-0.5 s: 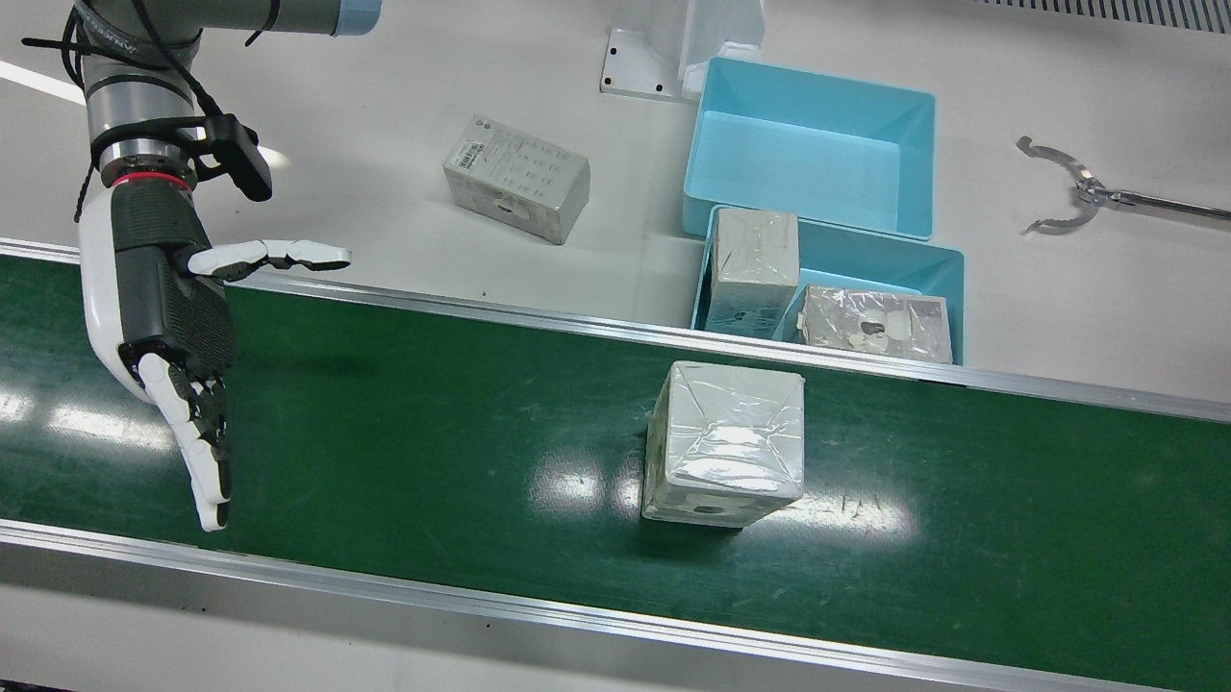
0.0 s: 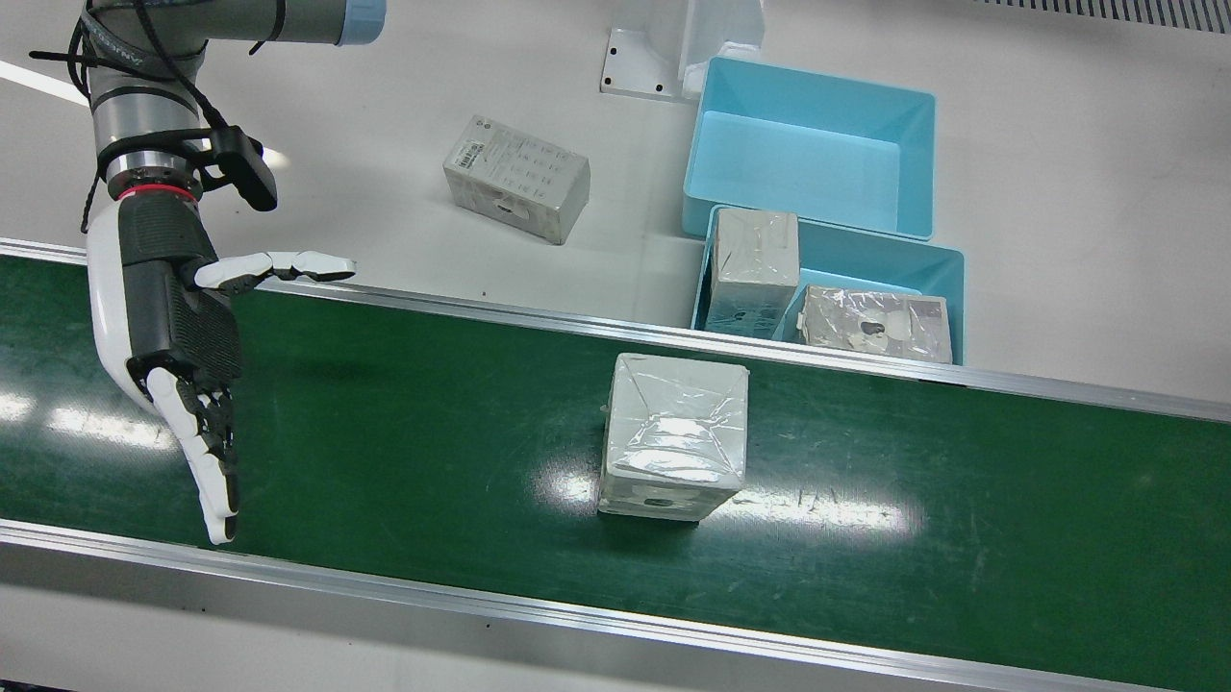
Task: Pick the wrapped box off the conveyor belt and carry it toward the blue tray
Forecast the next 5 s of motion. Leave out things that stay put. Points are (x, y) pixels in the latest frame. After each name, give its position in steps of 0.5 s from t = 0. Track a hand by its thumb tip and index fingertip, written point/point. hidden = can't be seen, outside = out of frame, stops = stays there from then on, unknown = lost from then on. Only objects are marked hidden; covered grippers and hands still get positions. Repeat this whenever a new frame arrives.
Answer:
large plastic-wrapped white box: (671, 436) (627, 431) (582, 425) (540, 420) (508, 416) (469, 411) (429, 406) (388, 400) (337, 393) (290, 385) (257, 379)
small shiny wrapped box: (869, 327) (869, 327) (869, 327) (869, 327) (869, 327) (869, 327) (869, 327) (867, 328) (853, 337) (842, 343) (838, 340)
metal reacher tool: hidden hidden hidden (1042, 276) (970, 283) (1012, 288) (1055, 292) (1085, 295) (1068, 289) (1051, 289) (1034, 310)
five-fingered robot hand: (356, 267)/(227, 532) (306, 227)/(167, 484) (256, 188)/(106, 436) (195, 138)/(46, 378) (115, 83)/(0, 310) (134, 153)/(0, 371) (152, 223)/(0, 432) (178, 274)/(11, 482) (232, 248)/(63, 491) (274, 231)/(111, 494) (271, 249)/(138, 477)

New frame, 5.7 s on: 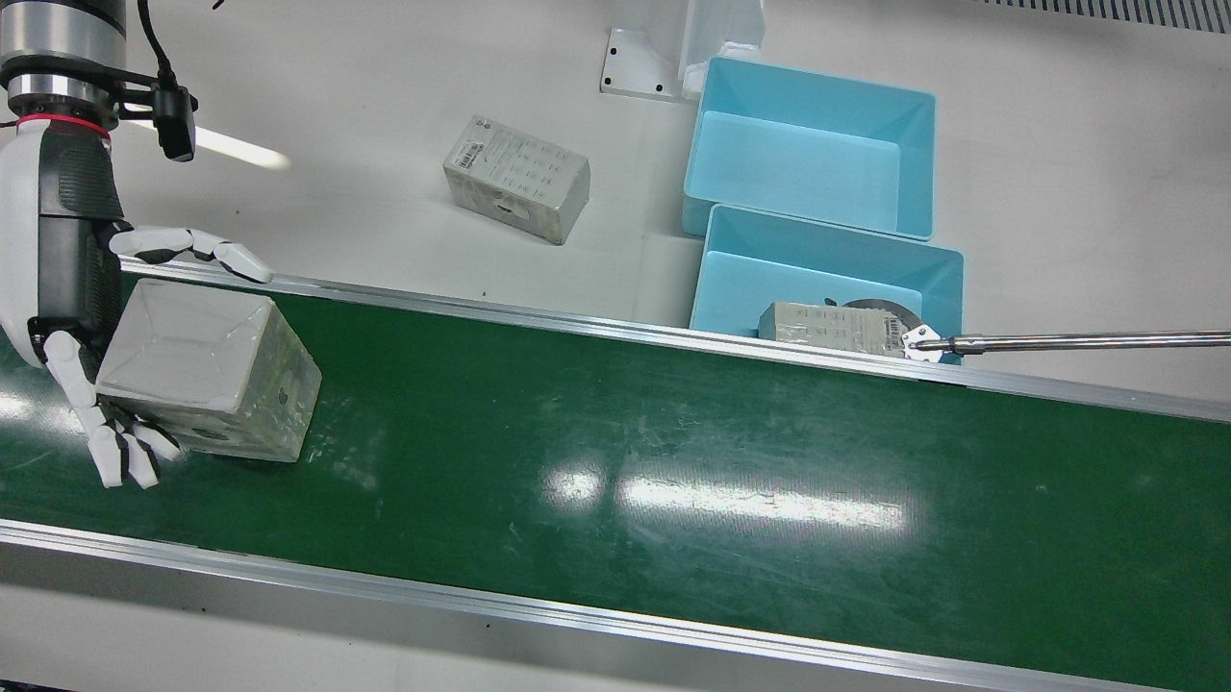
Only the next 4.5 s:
large plastic-wrapped white box: (212, 371) (254, 306) (297, 241) (370, 185) (565, 171) (720, 170) (715, 224) (753, 268) (795, 290) (831, 298)
metal reacher tool: (1010, 340) (1072, 275) (1135, 210) (1184, 155) (1180, 141) (1176, 133) (1169, 144) (1123, 165) (1100, 175) (1100, 175)
five-fingered robot hand: (267, 275)/(175, 452) (290, 203)/(220, 376) (313, 131)/(264, 301) (370, 73)/(344, 235) (566, 73)/(562, 210) (728, 74)/(740, 205) (751, 80)/(755, 276) (787, 73)/(794, 274) (728, 49)/(709, 255) (605, 15)/(538, 238)

